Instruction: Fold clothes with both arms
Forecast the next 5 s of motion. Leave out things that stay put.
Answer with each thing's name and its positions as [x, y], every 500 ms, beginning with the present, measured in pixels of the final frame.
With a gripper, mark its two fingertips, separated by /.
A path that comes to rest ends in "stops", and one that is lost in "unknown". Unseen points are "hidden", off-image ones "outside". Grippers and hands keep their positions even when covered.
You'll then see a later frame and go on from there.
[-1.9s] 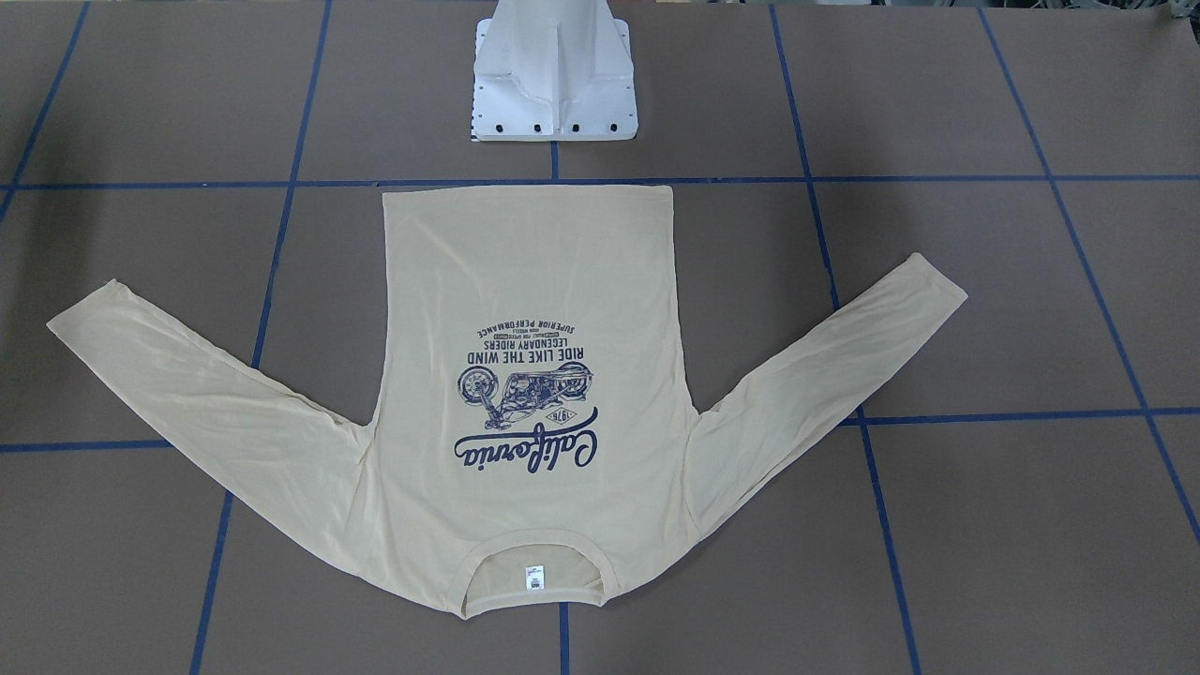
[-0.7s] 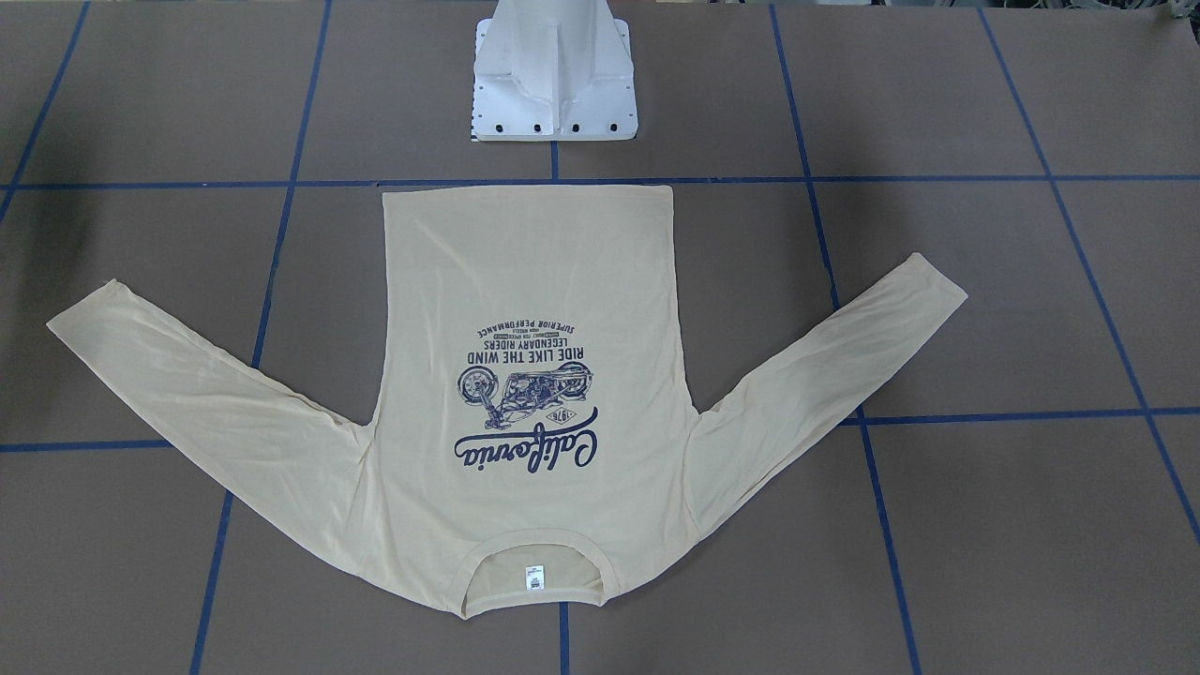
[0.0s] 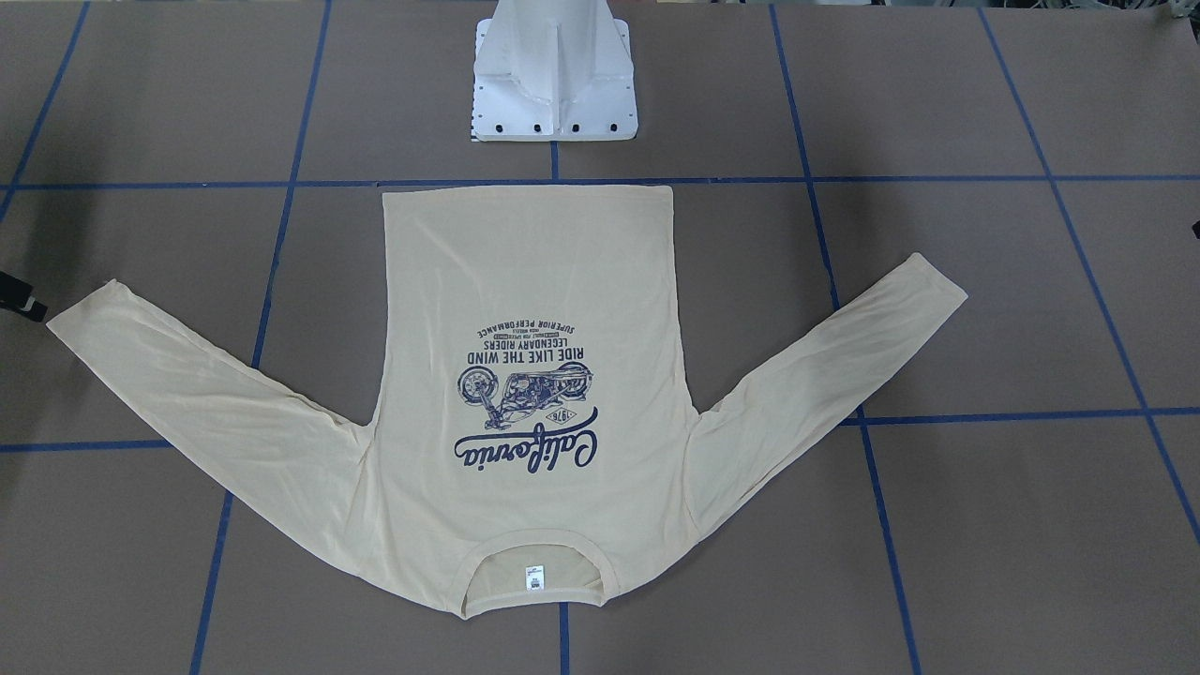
cream long-sleeve printed shirt: [519, 401] [519, 401] [519, 401] [519, 401] [520, 401] [522, 401] [528, 403] [540, 406] [549, 406] [555, 406] [559, 405]
robot's right gripper: [42, 317]/outside [71, 321]/[14, 316] [77, 320]/[26, 315] [71, 322]/[43, 319] [61, 321]/[59, 321] [86, 321]/[86, 321] [156, 358]/[156, 358] [278, 412]/[277, 412] [396, 449]/[395, 449] [530, 441]/[530, 441] [629, 391]/[628, 391]

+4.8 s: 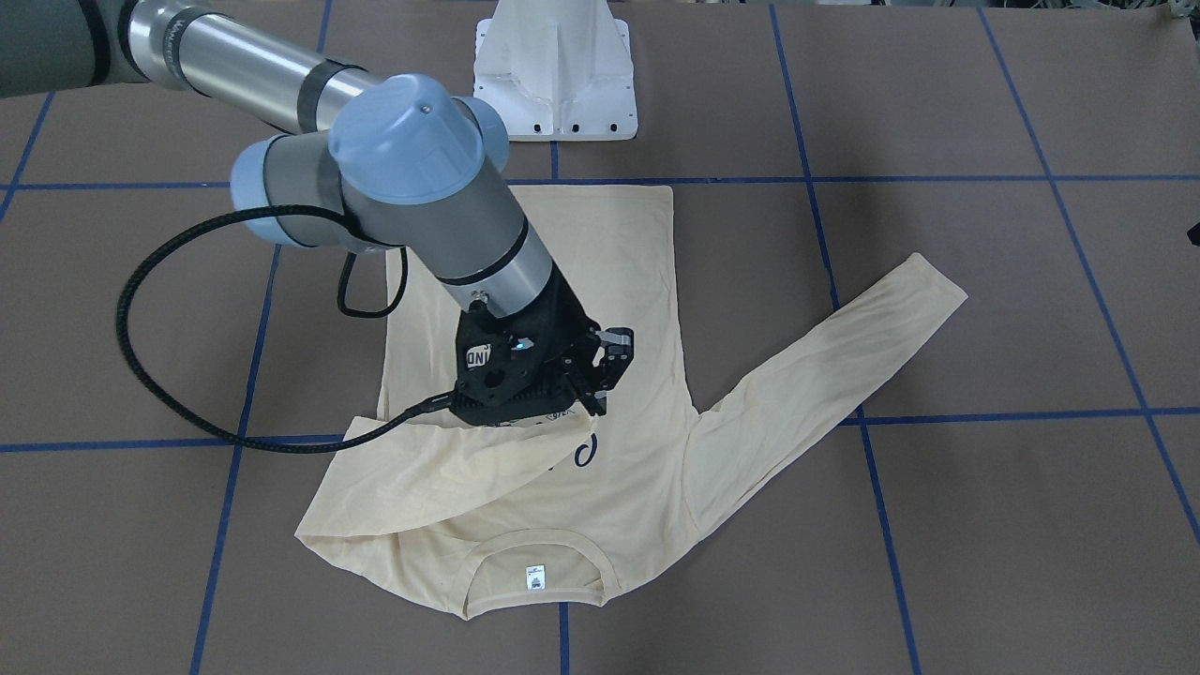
robot's left gripper: outside/[1193, 242] outside/[1193, 244] outside/[1193, 246] outside/[1194, 249] outside/[1191, 250] [1173, 291]/[1108, 269] [1064, 297]/[1009, 281] [998, 292]/[958, 283] [982, 294]/[950, 287] stops
robot's right gripper: [598, 410]/[598, 410] [664, 369]/[663, 369] [688, 375]/[688, 376] [703, 382]/[701, 382] [747, 376]/[695, 386] [713, 370]/[635, 377] [562, 365]/[492, 364] [482, 352]/[415, 348] [463, 354]/[398, 348] stops

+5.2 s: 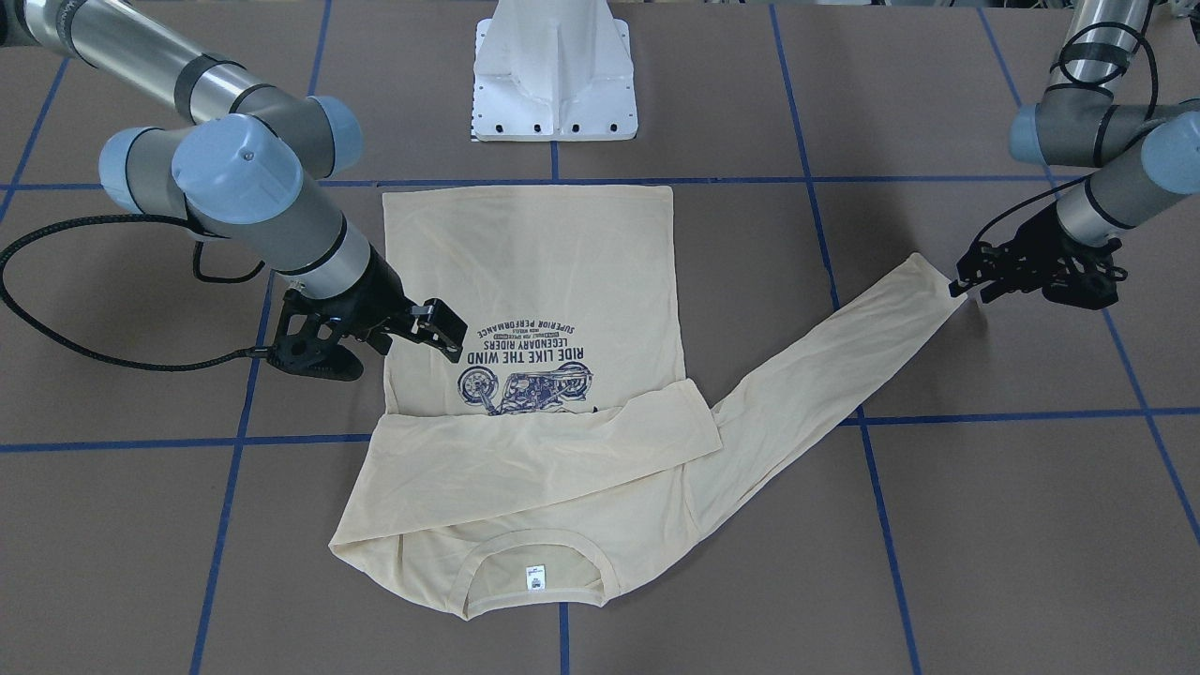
robot's left gripper: [979, 299]/[950, 293] [976, 299]/[947, 293] [970, 299]/[943, 294] [969, 299]/[942, 293] [968, 299]/[943, 294] [962, 298]/[947, 295] [947, 291]/[946, 291] [874, 310]/[874, 310] [722, 362]/[722, 362] [584, 377]/[584, 377] [470, 373]/[470, 373]
robot's right gripper: [456, 356]/[391, 350] [457, 356]/[392, 349] [456, 356]/[391, 350] [457, 355]/[392, 349] [457, 354]/[393, 348] [457, 355]/[392, 348] [455, 356]/[390, 350] [407, 371]/[343, 360] [348, 388]/[286, 372] [302, 403]/[242, 384] [289, 409]/[229, 388]

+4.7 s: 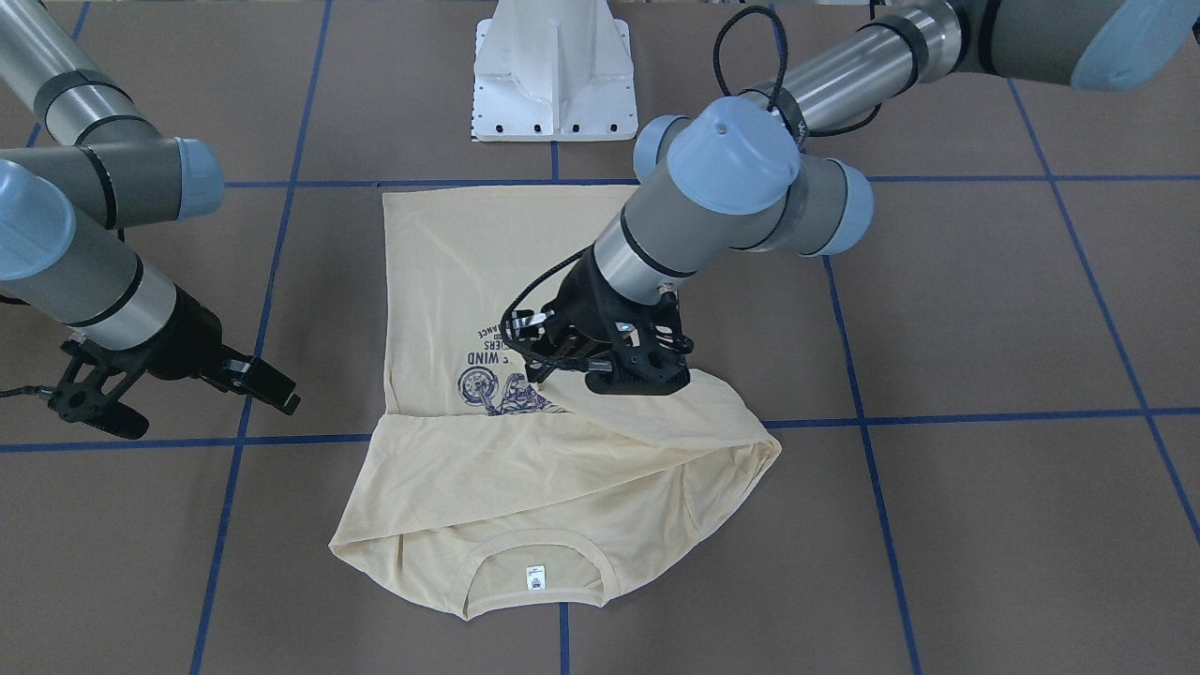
robot's left gripper: [533, 378]/[533, 378] [447, 374]/[446, 374] [419, 377]/[419, 377] [390, 380]/[390, 380] [380, 385]/[359, 382] [429, 374]/[359, 362] [566, 308]/[509, 289] [657, 298]/[600, 281] [716, 287]/[660, 275] stops
robot's right gripper: [293, 407]/[233, 386] [288, 410]/[229, 389] [284, 410]/[224, 389] [236, 415]/[174, 396] [217, 417]/[155, 399] [247, 406]/[189, 385] [361, 349]/[315, 322] [396, 259]/[355, 235] [405, 230]/[368, 206] [395, 213]/[362, 189] [402, 200]/[375, 182]

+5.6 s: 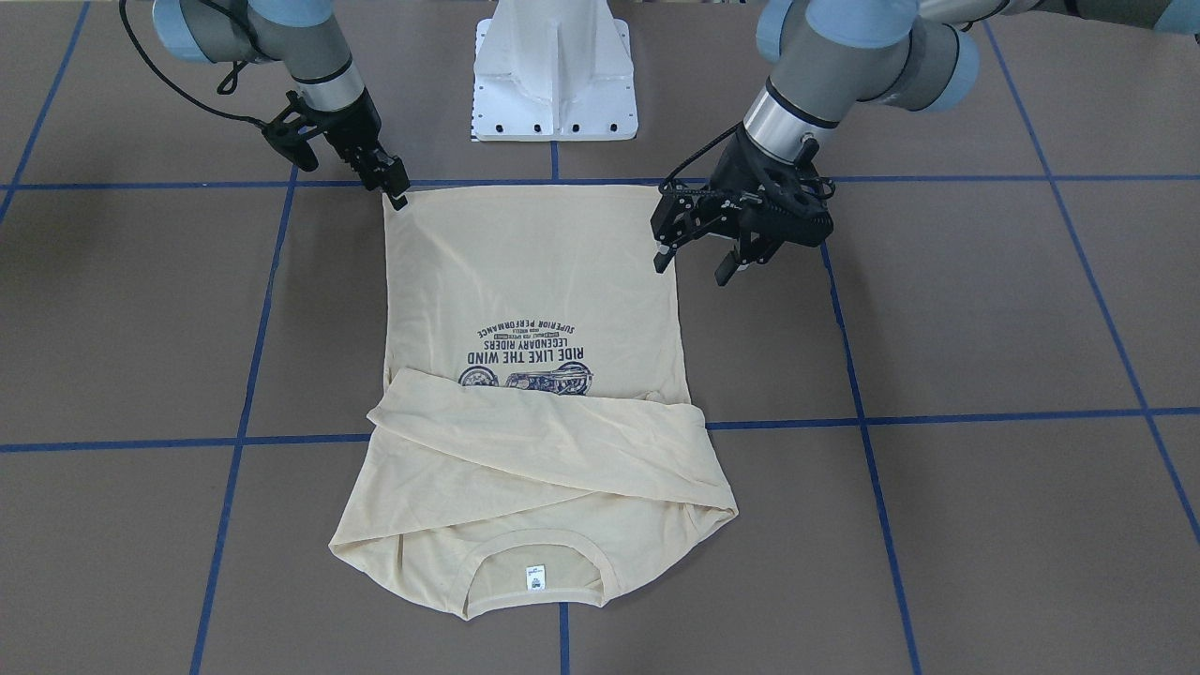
robot's left gripper: [715, 284]/[659, 271] [715, 284]/[658, 271] [715, 284]/[659, 271] [715, 284]/[659, 271] [716, 284]/[659, 271] [717, 280]/[662, 272] [710, 255]/[663, 254] [695, 211]/[643, 215] [687, 198]/[635, 201] [690, 194]/[642, 201] [692, 197]/[652, 203]

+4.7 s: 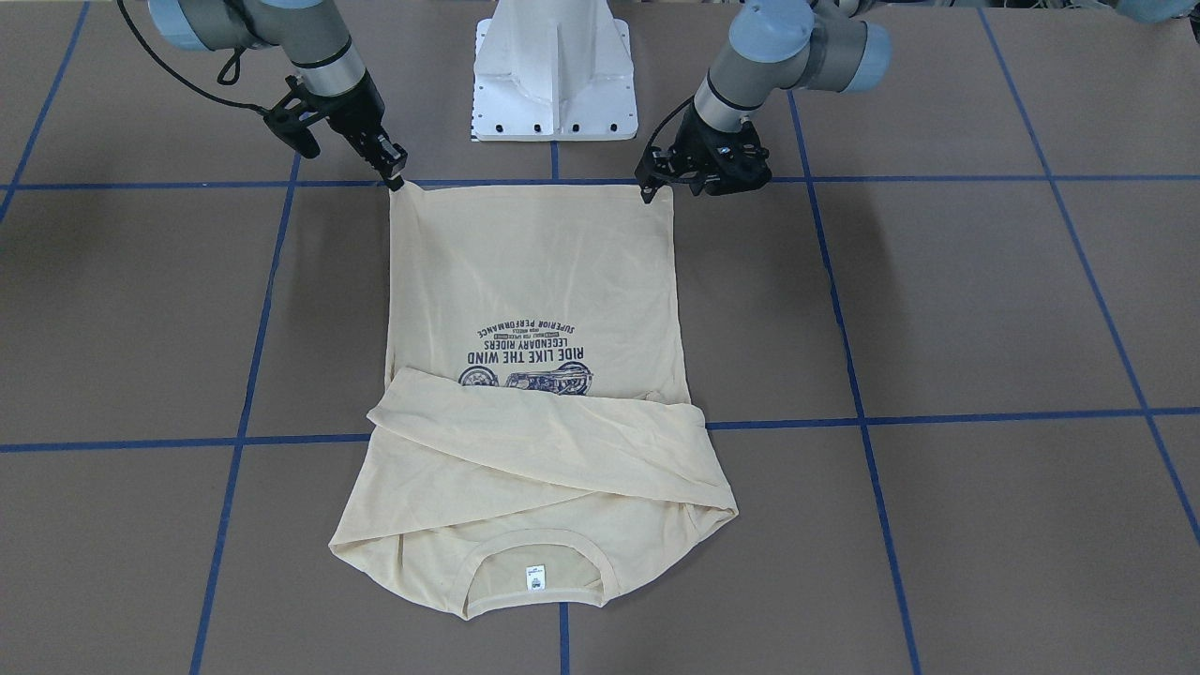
cream long-sleeve printed shirt: [534, 407] [534, 407] [534, 407] [534, 407] [534, 407] [534, 407] [534, 405] [534, 400] [534, 386] [534, 364] [534, 357]
robot's left gripper: [691, 194]/[644, 201] [688, 198]/[657, 203] [684, 195]/[658, 199] [681, 192]/[656, 196] [680, 193]/[657, 196] [676, 191]/[657, 194] [674, 191]/[660, 194] [665, 180]/[664, 180] [661, 142]/[660, 143] [653, 108]/[652, 108] [671, 144]/[670, 144]
robot's right gripper: [397, 189]/[396, 188] [399, 188]/[398, 188] [399, 187]/[398, 187] [399, 187]/[398, 187] [399, 187]/[398, 187] [398, 187]/[398, 187] [398, 187]/[398, 187] [400, 185]/[399, 185] [391, 165]/[390, 164] [381, 126]/[380, 125] [363, 179]/[363, 178]

